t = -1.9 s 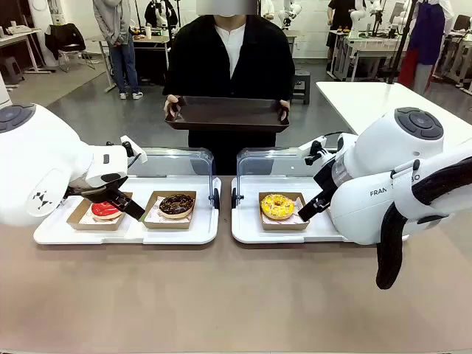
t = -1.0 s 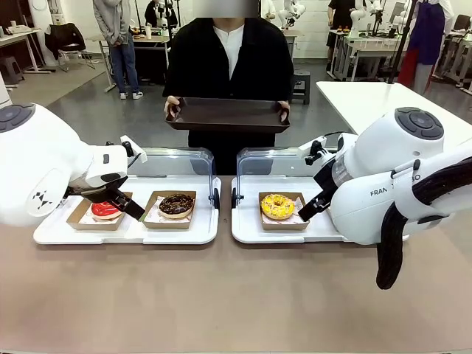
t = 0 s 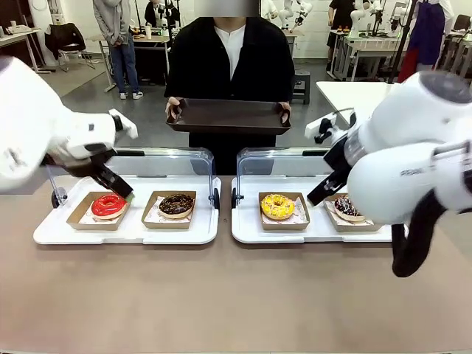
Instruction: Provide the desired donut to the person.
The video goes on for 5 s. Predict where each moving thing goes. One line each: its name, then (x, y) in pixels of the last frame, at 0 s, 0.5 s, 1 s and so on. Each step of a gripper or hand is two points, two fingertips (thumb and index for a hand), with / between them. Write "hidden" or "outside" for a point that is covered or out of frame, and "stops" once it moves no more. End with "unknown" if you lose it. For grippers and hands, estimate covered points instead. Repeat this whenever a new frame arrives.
dark serving tray with handles: (229, 117) (228, 115) (228, 114) (226, 113) (224, 112) (221, 111) (219, 111) (222, 108) (223, 109) (223, 111) (221, 113)
hand on the left: (179, 103)/(175, 118) (179, 102)/(174, 117) (178, 101)/(174, 116) (176, 100)/(172, 114) (172, 99)/(168, 113) (169, 97)/(165, 112) (168, 98)/(164, 113) (167, 88)/(160, 106) (162, 71)/(153, 78) (176, 111)/(173, 131) (175, 119)/(173, 142)
hand on the right: (280, 103)/(283, 122) (281, 102)/(283, 120) (282, 102)/(283, 119) (282, 100)/(282, 117) (281, 99)/(280, 116) (274, 97)/(278, 115) (269, 100)/(275, 116) (272, 98)/(277, 115) (274, 100)/(278, 117) (272, 100)/(278, 118) (270, 102)/(276, 119)
robot's left gripper: (131, 202)/(108, 186) (102, 152)/(77, 135) (103, 152)/(77, 136) (89, 109)/(66, 110) (49, 64)/(50, 70) (10, 66)/(28, 76) outside/(14, 90) outside/(7, 86) stops
robot's right gripper: (335, 187)/(309, 204) (366, 160)/(336, 182) (366, 160)/(336, 182) (362, 130)/(346, 125) (399, 95)/(413, 92) (429, 103)/(468, 105) (441, 102)/outside (454, 95)/outside (448, 96)/outside stops

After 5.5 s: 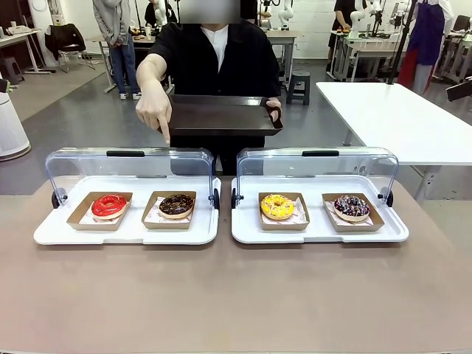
dark serving tray with handles: (218, 116) (221, 114) (223, 114) (226, 114) (229, 115) stops
hand on the left: (170, 120)/(168, 143) (172, 117)/(172, 139) (177, 117)/(176, 139) (178, 117)/(177, 140) (180, 119)/(178, 142) (182, 120)/(180, 143) (182, 120)/(179, 143) stops
hand on the right: (267, 103)/(274, 120) (268, 101)/(275, 118) (273, 99)/(279, 117) (275, 99)/(282, 117) (278, 101)/(285, 118) stops
robot's left gripper: outside/(6, 87) outside/(6, 87) (16, 97)/(35, 92) (59, 165)/(81, 149) (91, 198)/(109, 178) (116, 211)/(131, 189) (122, 209)/(137, 187) (122, 209)/(137, 187) (125, 214)/(140, 192) (138, 224)/(150, 202) (142, 229)/(151, 206)

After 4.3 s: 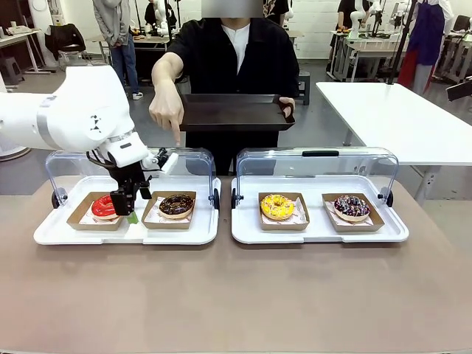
chocolate donut in cardboard box: (170, 209) (170, 209) (170, 209) (170, 209) (172, 209) (173, 209) (175, 206) (176, 204) (175, 205) (170, 194) (167, 168)
hand on the left: (181, 122)/(178, 146) (181, 122)/(178, 146) (180, 122)/(177, 147) (180, 122)/(177, 147) (180, 122)/(177, 147) (180, 122)/(177, 148) (180, 122)/(177, 148) (180, 122)/(176, 147) (179, 121)/(176, 145) (179, 108)/(177, 128) (180, 106)/(176, 122)
robot's left gripper: (133, 222)/(147, 200) (141, 227)/(150, 204) (144, 228)/(152, 207) (146, 230)/(154, 209) (151, 231)/(157, 213) (154, 226)/(156, 222) (154, 226)/(155, 223) (156, 223)/(156, 223) (154, 220)/(154, 220) (141, 206)/(141, 206) (130, 169)/(130, 169)

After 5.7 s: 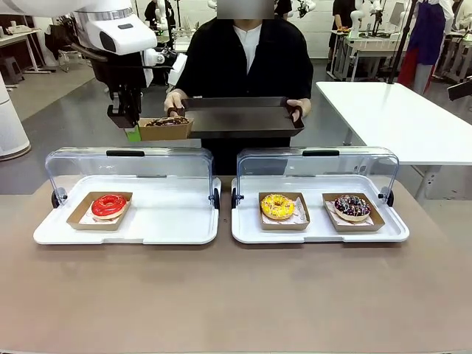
chocolate donut in cardboard box: (163, 128) (163, 126) (164, 126) (165, 124) (172, 114) (185, 115) (184, 122) (185, 125) (184, 127) (182, 129) (180, 131)
dark serving tray with handles: (235, 118) (229, 128) (219, 140) (217, 139) (215, 140) (215, 137) (215, 137) stops
hand on the left: (181, 108)/(174, 119) (168, 113)/(159, 131) (156, 117)/(146, 141) (154, 116)/(145, 140) (154, 116)/(146, 138) (151, 118)/(147, 133) (149, 117)/(146, 133) stops
hand on the right: (288, 102)/(294, 121) (289, 107)/(298, 132) (284, 110)/(293, 144) (277, 111)/(290, 137) (276, 111)/(288, 138) (274, 110)/(288, 135) (273, 110)/(286, 134) stops
robot's left gripper: (136, 141)/(136, 141) (136, 139)/(136, 138) (136, 139)/(136, 139) (136, 139)/(136, 139) (146, 125)/(146, 125) (162, 125)/(162, 125) (162, 130)/(162, 130) (161, 138)/(161, 137) (161, 139)/(164, 133) (158, 139)/(165, 126) (157, 137)/(166, 122)

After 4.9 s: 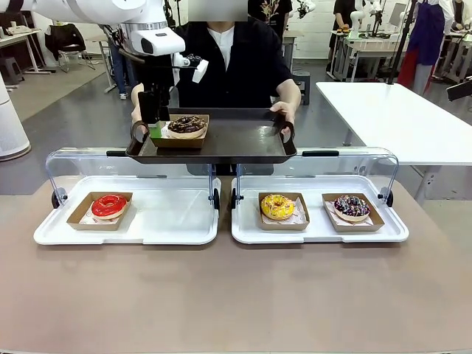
chocolate donut in cardboard box: (181, 131) (179, 131) (179, 134) (179, 129) (181, 121) (192, 108) (202, 116) (204, 114) (205, 114) (205, 112) (205, 109)
dark serving tray with handles: (212, 136) (210, 136) (211, 139) (211, 135) (213, 126) (221, 113) (227, 120) (229, 118) (229, 117) stops
hand on the left: (146, 117)/(144, 133) (148, 118)/(143, 133) (148, 122)/(143, 135) (148, 118)/(143, 131) (151, 111)/(145, 124) (164, 100)/(159, 115) (176, 107)/(171, 122) (169, 94)/(164, 109) (125, 102)/(117, 122) (104, 109)/(94, 132) (105, 113)/(94, 135)
hand on the right: (270, 109)/(283, 133) (269, 109)/(282, 133) (268, 110)/(282, 135) (270, 106)/(283, 132) (272, 101)/(283, 127) (276, 98)/(284, 116) (278, 105)/(283, 123) (278, 106)/(283, 122) (278, 105)/(283, 122) stops
robot's left gripper: (157, 138)/(166, 123) (148, 127)/(160, 113) (80, 98)/(97, 81) (32, 103)/(49, 89) (5, 101)/(27, 86) outside/(13, 100) outside/(12, 109) stops

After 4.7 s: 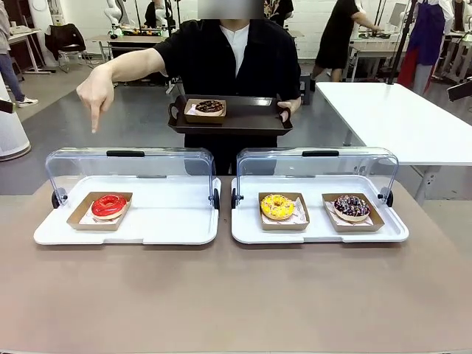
hand on the left: (105, 110)/(94, 133) (105, 114)/(94, 136) (102, 115)/(93, 137) (98, 114)/(88, 135) (100, 115)/(92, 136) (104, 114)/(95, 136) (106, 116)/(98, 137) (107, 116)/(101, 139) stops
robot's left gripper: outside/(13, 109) outside/(13, 109) outside/(13, 109) outside/(28, 111) (17, 155)/(49, 142) (31, 173)/(62, 159) (30, 174)/(61, 160) (31, 175)/(62, 160) (38, 193)/(68, 174) (48, 216)/(75, 195) (57, 227)/(81, 205)

